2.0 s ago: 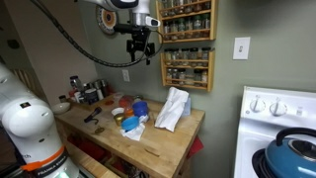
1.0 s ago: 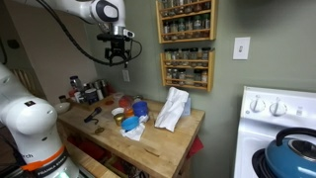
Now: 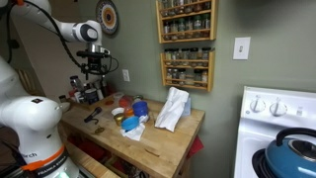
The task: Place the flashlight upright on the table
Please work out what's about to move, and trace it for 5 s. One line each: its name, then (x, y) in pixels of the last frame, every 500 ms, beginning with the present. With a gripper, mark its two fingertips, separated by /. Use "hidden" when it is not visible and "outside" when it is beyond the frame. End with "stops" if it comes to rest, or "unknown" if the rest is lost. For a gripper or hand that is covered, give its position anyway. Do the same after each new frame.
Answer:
dark flashlight: (93, 115) (93, 115) (93, 115) (93, 115) (93, 115) (93, 115) (92, 113) (89, 109) (87, 104) (85, 103) (86, 107)
gripper: (102, 81)/(88, 81) (90, 96)/(76, 97) (90, 99)/(75, 99) (92, 109)/(79, 109) (94, 114)/(82, 115) (93, 118)/(85, 119) (93, 119)/(88, 120) (92, 113)/(88, 114) (89, 106)/(84, 107) stops

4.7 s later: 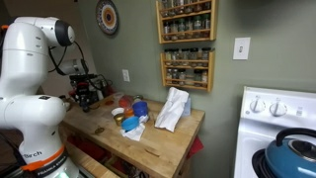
dark flashlight: (84, 104) (86, 108) (89, 109) (92, 109) (93, 110) (92, 112) (91, 113) stops
gripper: (87, 104)/(82, 105) (89, 104)/(84, 106) (93, 102)/(88, 104) (96, 101)/(92, 102) (97, 101)/(93, 102) (95, 104)/(91, 105) (93, 107)/(89, 109) (91, 108)/(87, 110) (94, 105)/(83, 110) (96, 98)/(82, 103) (94, 92)/(80, 97)

